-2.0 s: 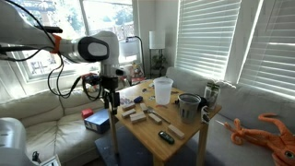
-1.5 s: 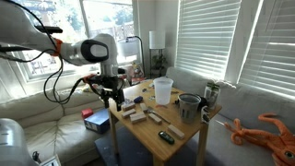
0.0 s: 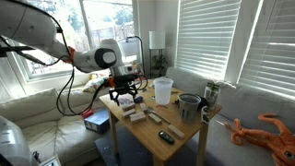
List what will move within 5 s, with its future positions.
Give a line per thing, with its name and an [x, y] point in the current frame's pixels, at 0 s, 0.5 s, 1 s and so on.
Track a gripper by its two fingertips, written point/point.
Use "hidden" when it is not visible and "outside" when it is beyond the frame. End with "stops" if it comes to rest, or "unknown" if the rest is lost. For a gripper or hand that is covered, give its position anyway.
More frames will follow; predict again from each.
gripper: [134, 102]/[120, 105] [134, 103]/[119, 106] [134, 103]/[119, 107] [135, 103]/[121, 107] [136, 104]/[122, 108] [134, 103]/[122, 106] [130, 103]/[118, 103] [131, 104]/[120, 102] [132, 105]/[124, 101] [133, 105]/[128, 100] [134, 103]/[129, 97]

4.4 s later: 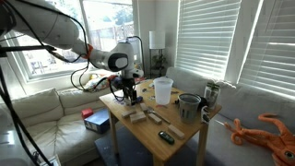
gripper: [133, 105]/[128, 99] [134, 104]/[129, 98] [134, 100]/[126, 96] [135, 106]/[122, 104] [137, 108]/[121, 109] [137, 106]/[121, 110] [134, 106]/[121, 112] [134, 107]/[121, 114] [134, 109]/[121, 115] [135, 110]/[122, 116] [136, 111]/[121, 116]

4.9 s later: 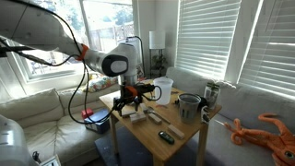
wooden block: [129, 113] [129, 113] [129, 113] [129, 113] [129, 113] [128, 113] [127, 111] [124, 108] [121, 104] [123, 104] [124, 106]
gripper: [136, 111]/[121, 116] [137, 113]/[121, 116] [137, 113]/[120, 115] [137, 111]/[121, 114] [136, 111]/[120, 113] [136, 113]/[120, 115] [135, 113]/[121, 114] [130, 109]/[117, 108] [127, 107]/[117, 105] [128, 108]/[119, 104] [128, 109]/[121, 104]

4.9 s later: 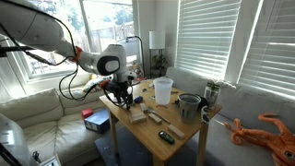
gripper: [128, 109]/[120, 104] [128, 108]/[121, 103] [127, 108]/[121, 103] [128, 108]/[120, 102] [130, 102]/[121, 96] [137, 103]/[124, 101] [141, 108]/[125, 109] [142, 111]/[126, 115] [144, 112]/[128, 117] [144, 114]/[128, 119] [144, 114]/[130, 118]

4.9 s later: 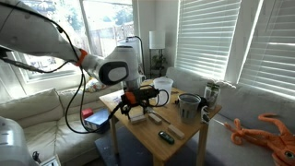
wooden block: [137, 115] [144, 113] stops

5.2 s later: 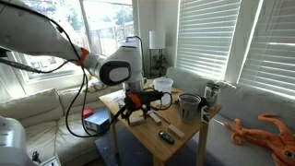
wooden block: [137, 121] [129, 110] [119, 98] [120, 97] [122, 98] [124, 100] stops
gripper: [144, 119]/[130, 123] [137, 109]/[123, 114] [126, 96]/[114, 101] [125, 95]/[115, 100] [128, 97]/[118, 102] [129, 97]/[120, 102] [129, 97]/[120, 102] [130, 96]/[120, 102] [137, 92]/[125, 98] [140, 94]/[127, 100] [146, 99]/[132, 105]

